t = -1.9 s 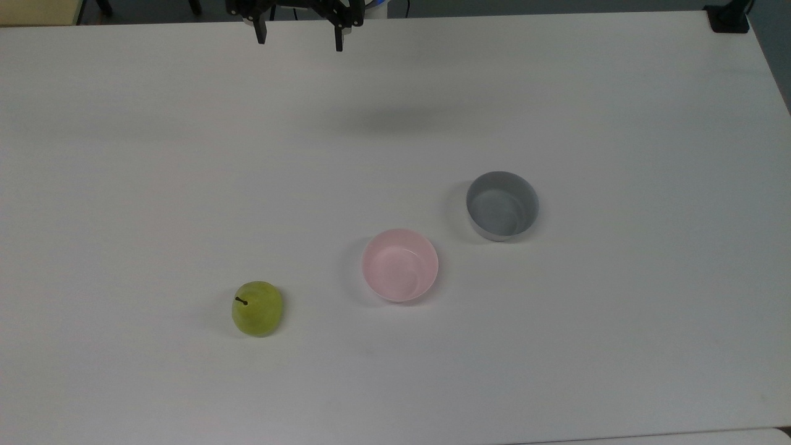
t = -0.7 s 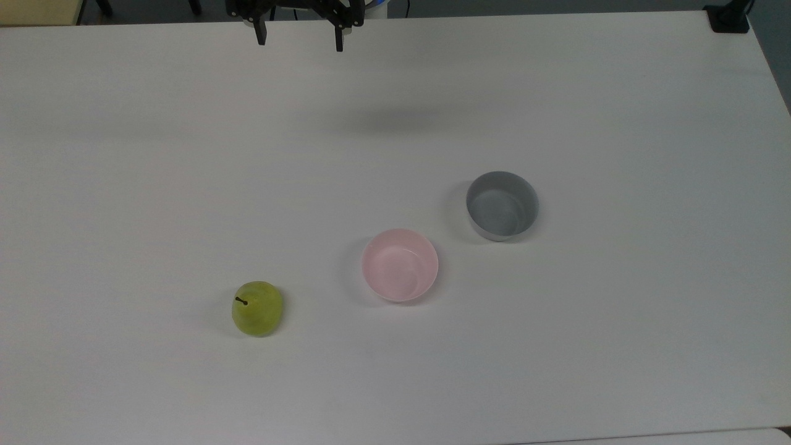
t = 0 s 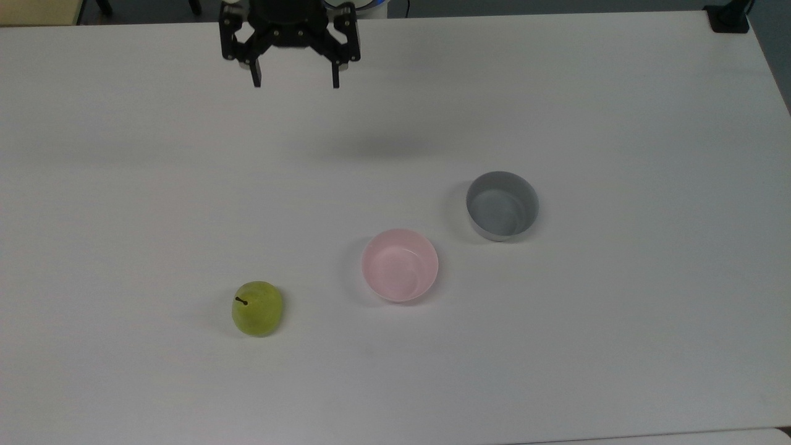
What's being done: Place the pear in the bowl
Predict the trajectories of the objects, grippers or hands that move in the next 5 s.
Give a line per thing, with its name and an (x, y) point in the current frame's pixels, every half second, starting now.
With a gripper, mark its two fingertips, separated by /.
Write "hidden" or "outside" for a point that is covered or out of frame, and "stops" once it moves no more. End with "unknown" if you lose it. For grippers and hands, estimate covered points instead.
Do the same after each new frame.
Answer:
green pear: (258, 309) (258, 309) (258, 309) (258, 309) (258, 309) (256, 309) (255, 310) (254, 311) (248, 304) (262, 286) (337, 272)
black two-finger gripper: (257, 87)/(336, 88) (235, 168)/(310, 170) (231, 230)/(303, 233) (218, 270)/(288, 273) (216, 298)/(285, 302) (222, 309)/(281, 312) (227, 312)/(277, 315) (226, 314)/(276, 316) (219, 308)/(271, 310) (233, 288)/(288, 292) (307, 276)/(362, 278)

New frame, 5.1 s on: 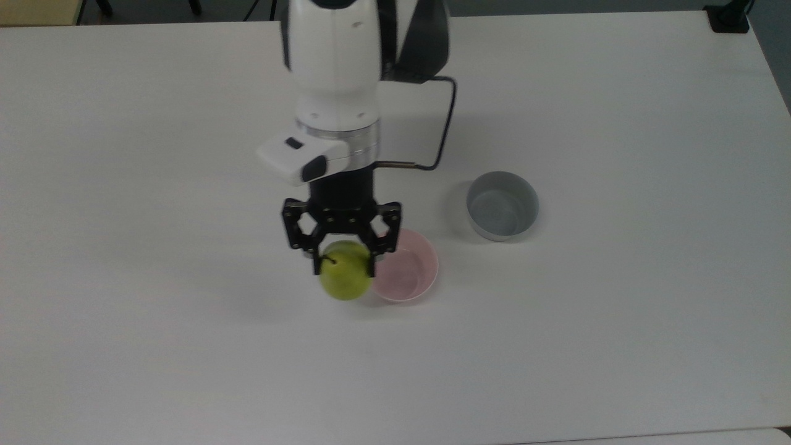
green pear: (346, 271) (420, 257) (425, 253) (415, 250) (406, 253) (400, 258) stops
black two-finger gripper: (316, 274)/(371, 277) (393, 263)/(447, 263) (399, 258)/(451, 259) (391, 253)/(439, 255) (381, 257)/(428, 259) (375, 262)/(422, 264) (374, 266)/(420, 268) (374, 268)/(420, 271) (372, 267)/(424, 270) (370, 266)/(424, 268) (342, 211)/(405, 219)

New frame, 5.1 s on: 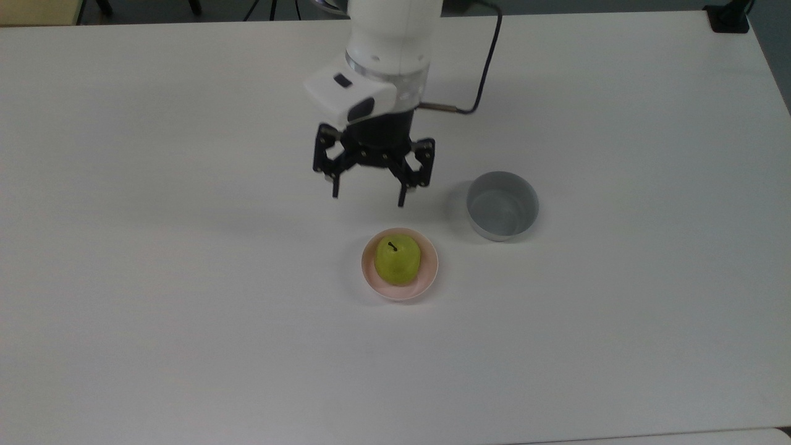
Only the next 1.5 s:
black two-finger gripper: (335, 198)/(400, 206) (300, 126)/(374, 134) (261, 53)/(338, 58) (235, 6)/(314, 11)

